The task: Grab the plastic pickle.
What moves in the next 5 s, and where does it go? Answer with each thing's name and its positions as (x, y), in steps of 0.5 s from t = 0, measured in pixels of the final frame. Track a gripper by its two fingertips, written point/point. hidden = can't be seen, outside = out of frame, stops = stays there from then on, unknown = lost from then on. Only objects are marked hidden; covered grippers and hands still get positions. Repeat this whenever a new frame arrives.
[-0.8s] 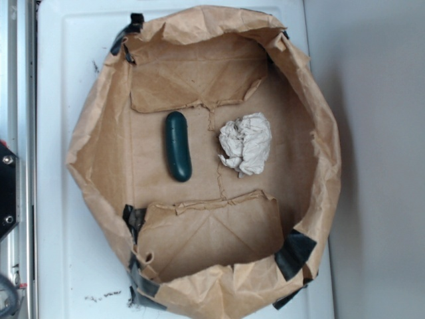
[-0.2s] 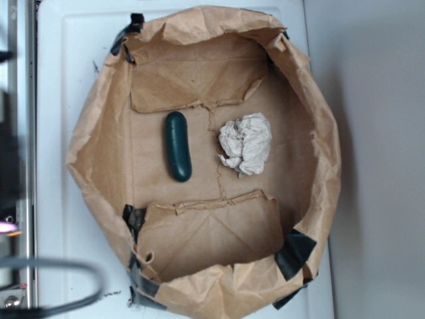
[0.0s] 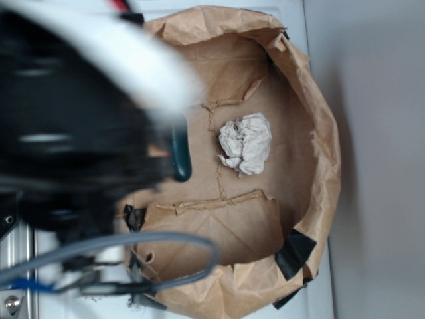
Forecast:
green plastic pickle: (178, 146) (178, 146) (178, 146) (179, 147) (179, 148) (179, 148) (178, 147) (178, 146) hidden (170, 151) (170, 151)
crumpled white paper: (246, 144) (246, 144) (246, 144) (248, 149) (251, 155) (253, 158) stops
black robot gripper: (73, 223)/(116, 150) (166, 203)/(232, 147) (173, 169)/(236, 130) (172, 166)/(235, 132) (172, 163)/(234, 133) (163, 162)/(225, 133) (148, 161)/(212, 132) (137, 160)/(201, 131) (141, 162)/(206, 129) (154, 155)/(210, 123) (170, 148)/(223, 119)

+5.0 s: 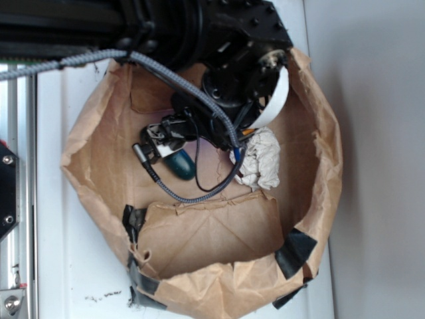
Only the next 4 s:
green plastic pickle: (170, 151) hidden hidden (177, 145) (187, 141) (182, 144) (193, 140) (197, 138) hidden
black robot gripper: (170, 148)/(223, 119) (153, 159)/(213, 127) (142, 164)/(205, 132) (139, 161)/(201, 134) (142, 162)/(201, 137) (150, 165)/(202, 144) (175, 155)/(217, 138) (182, 151)/(216, 138) (189, 133)/(216, 114)

